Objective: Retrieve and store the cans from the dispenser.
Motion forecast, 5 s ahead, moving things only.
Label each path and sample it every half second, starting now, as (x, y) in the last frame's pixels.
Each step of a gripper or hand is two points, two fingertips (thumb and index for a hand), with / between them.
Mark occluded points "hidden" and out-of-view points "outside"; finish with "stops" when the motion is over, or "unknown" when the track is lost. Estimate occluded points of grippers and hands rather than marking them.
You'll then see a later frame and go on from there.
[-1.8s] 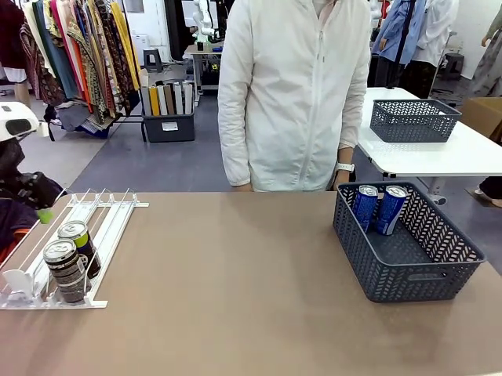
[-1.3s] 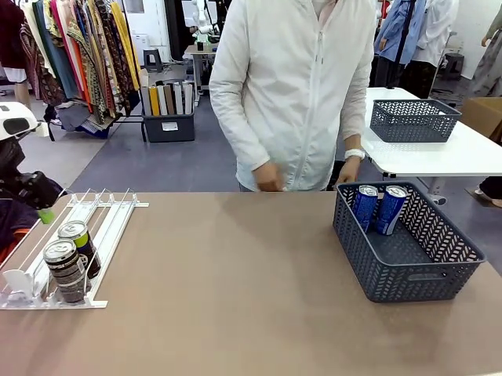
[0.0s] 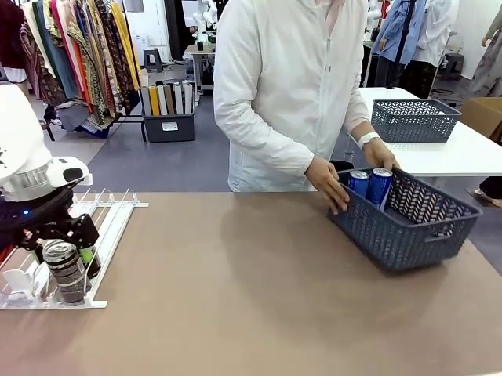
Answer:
dark gray plastic basket with label: (404, 219) (438, 157) (442, 144) (445, 145) stops
blue soda can: (356, 193) (392, 153) (411, 144) (416, 145) (422, 145) stops
blue soda can: (377, 191) (398, 145) (402, 137) (408, 137) (414, 137) stops
black and lime Pepsi can: (67, 271) (67, 271) (67, 271) (54, 249) (40, 228) (35, 212) (30, 195) (71, 193) (179, 213) (248, 230) (255, 240)
black and lime Pepsi can: (80, 250) (80, 250) (80, 250) (81, 250) (82, 250) (77, 258) (71, 267) (67, 272) stops
human hand on the left: (338, 178)/(348, 200) (401, 137)/(420, 157) (424, 137)/(439, 142) (364, 164)/(369, 171) (304, 192)/(299, 200) (280, 195)/(274, 203) (256, 198)/(250, 206) (259, 196)/(254, 204) (304, 187)/(299, 194) (353, 156)/(351, 162) (391, 114)/(395, 120)
human hand with wristwatch on the right: (387, 168)/(397, 172) (387, 132)/(395, 127) (388, 123)/(395, 121) (360, 155)/(366, 155) (332, 186)/(336, 190) (331, 189)/(336, 193) (329, 191)/(335, 197) (328, 185)/(334, 192) (328, 167)/(334, 173) (344, 133)/(347, 139) (372, 96)/(374, 101)
robot's left gripper: (87, 260)/(45, 260) (88, 258)/(46, 259) (80, 261)/(52, 261) (79, 260)/(51, 260) (52, 212)/(21, 210) (27, 164)/outside (30, 172)/outside (57, 175)/(27, 178) (195, 192)/(170, 192) (267, 228)/(244, 217) (269, 238)/(247, 226)

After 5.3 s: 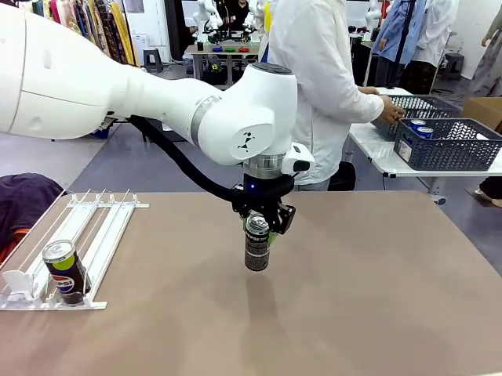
dark gray plastic basket: (415, 117) (432, 142) (439, 168) (430, 195) (420, 222) (415, 238) stops
black and lime Pepsi can: (257, 243) (257, 248) (256, 251) (256, 251) (256, 251) (256, 251) (256, 251) (256, 251) (256, 251) (269, 247) (340, 220)
human hand on the left: (398, 108)/(406, 114) (384, 113)/(394, 130) (362, 124)/(372, 146) (329, 144)/(333, 159) (296, 163)/(295, 173) (267, 178)/(262, 185) (245, 188)/(240, 193) (263, 180)/(258, 184) (277, 185)/(270, 189) (286, 222)/(275, 231) (347, 194)/(347, 205)
human hand with wristwatch on the right: (376, 96)/(382, 97) (396, 108)/(405, 111) (397, 124)/(407, 128) (371, 143)/(378, 148) (344, 163)/(349, 169) (330, 179)/(334, 186) (336, 190)/(341, 197) (336, 191)/(340, 198) (334, 191)/(339, 198) (332, 191)/(336, 198) (331, 188)/(336, 193)
robot's left gripper: (271, 241)/(250, 229) (273, 242)/(248, 230) (280, 229)/(246, 215) (256, 190)/(220, 186) (123, 136)/(103, 158) (1, 155)/(3, 196) (0, 158)/(5, 198) outside/(3, 197) (1, 158)/(3, 198) (33, 203)/outside (53, 228)/(11, 228)

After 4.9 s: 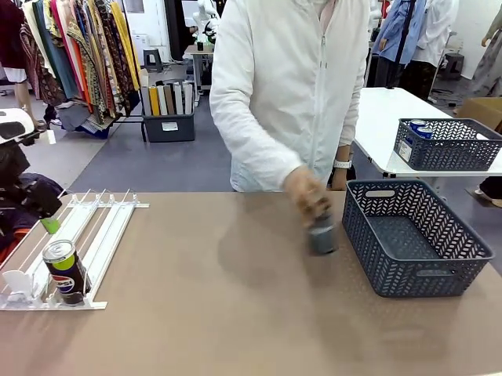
black and lime Pepsi can: (319, 227) (402, 202) (406, 209) stops
black and lime Pepsi can: (67, 272) (67, 272) (67, 272) (67, 272) (68, 272) (68, 271) (67, 267) (60, 251) (45, 218) (37, 200) (89, 196)
human hand on the left: (327, 200)/(323, 215) (411, 179)/(423, 181) (405, 183)/(416, 188) (318, 159)/(315, 168) (246, 188)/(241, 193) (245, 188)/(239, 193) (246, 188)/(240, 193) (239, 190)/(233, 196) (220, 196)/(214, 204) outside outside
human hand with wristwatch on the right: (331, 188)/(336, 193) (330, 188)/(336, 192) (331, 187)/(337, 191) (335, 189)/(340, 194) (335, 191)/(340, 198) (334, 191)/(339, 199) (334, 192)/(339, 199) (324, 193)/(329, 200) (300, 194)/(304, 202) (282, 195)/(286, 203) (289, 195)/(293, 203)
robot's left gripper: (53, 230)/(10, 229) (57, 227)/(17, 228) (80, 247)/(40, 247) (81, 264)/(41, 264) (82, 264)/(42, 265) (77, 264)/(50, 265) (77, 263)/(50, 264) (65, 233)/(37, 233) (40, 186)/(9, 187) (43, 189)/(12, 190) (87, 185)/(59, 187)

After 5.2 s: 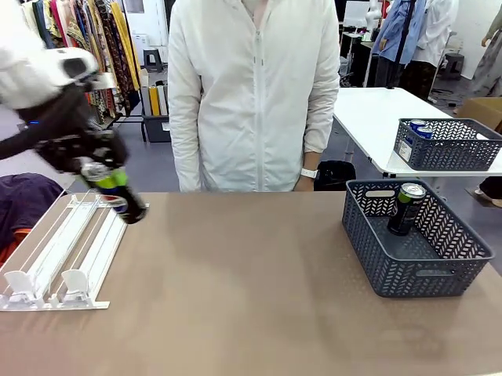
black and lime Pepsi can: (115, 193) (217, 215) (224, 227) (231, 240) (237, 250) (236, 251) (236, 251) (240, 251) (348, 197) (381, 206) (382, 211)
human hand on the left: outside outside outside outside outside outside (244, 201)/(229, 214) (251, 220)/(239, 238) (358, 173)/(357, 192) (389, 183)/(397, 195) (335, 163)/(331, 172)
human hand with wristwatch on the right: (293, 195)/(297, 204) (308, 198)/(312, 207) (309, 198)/(313, 207) (309, 198)/(313, 207) (310, 198)/(314, 207) (310, 199)/(314, 207) (309, 198)/(314, 206) (310, 194)/(314, 202) (315, 191)/(320, 199) (328, 188)/(333, 193) (339, 190)/(344, 197)
robot's left gripper: (134, 183)/(107, 185) (229, 209)/(204, 207) (244, 237)/(220, 231) (249, 241)/(225, 236) (253, 239)/(220, 231) (253, 228)/(217, 221) (221, 176)/(186, 186) (80, 132)/(67, 166) (6, 159)/(24, 200) (9, 165)/(26, 205) (8, 165)/(25, 205)

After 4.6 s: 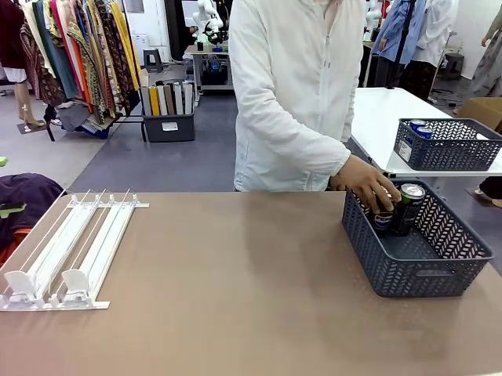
dark gray plastic basket: (415, 238) (415, 238) (415, 238) (415, 238) (415, 238) (410, 232) (405, 166) (425, 90) (412, 102) (411, 113) (415, 119)
black and lime Pepsi can: (406, 209) (406, 209) (406, 209) (406, 209) (406, 209) (399, 204) (385, 150) (400, 84) (391, 97) (391, 107) (395, 113)
black and lime Pepsi can: (382, 211) (382, 211) (382, 211) (382, 211) (382, 211) (377, 207) (373, 153) (400, 88) (395, 100) (396, 111) (401, 117)
human hand on the left: (390, 189)/(400, 199) (325, 164)/(321, 172) (277, 172)/(271, 173) (309, 180)/(305, 194) (342, 187)/(339, 214) (348, 188)/(352, 218) (361, 143)/(374, 161) (415, 83)/(418, 93) (413, 98)/(413, 106) (371, 139)/(368, 146) (323, 180)/(318, 188)
human hand with wristwatch on the right: (331, 187)/(336, 192) (338, 191)/(343, 198) (336, 192)/(342, 199) (368, 188)/(376, 194) (399, 185)/(410, 190) (399, 177)/(411, 180) (369, 130)/(379, 127) (376, 74)/(382, 71) outside outside (343, 173)/(346, 177)

